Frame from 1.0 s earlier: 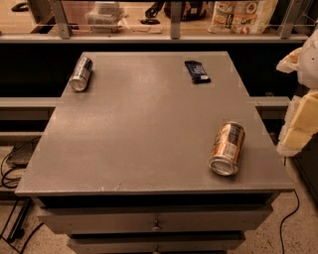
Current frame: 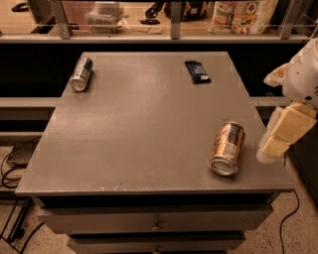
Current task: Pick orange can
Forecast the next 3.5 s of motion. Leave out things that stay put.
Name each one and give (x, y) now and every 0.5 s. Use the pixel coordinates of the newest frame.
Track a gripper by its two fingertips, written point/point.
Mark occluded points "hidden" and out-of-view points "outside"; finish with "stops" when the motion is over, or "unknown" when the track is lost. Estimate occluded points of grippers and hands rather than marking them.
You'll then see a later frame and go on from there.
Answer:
orange can: (227, 148) (227, 148) (227, 148) (227, 148) (227, 148) (229, 140) (230, 132) (231, 126)
robot gripper: (263, 158)/(266, 81) (243, 163)/(253, 93) (229, 169)/(244, 105) (224, 171)/(240, 112) (222, 172)/(238, 117) (224, 162)/(236, 114) (225, 152)/(233, 111) (226, 145)/(232, 109)

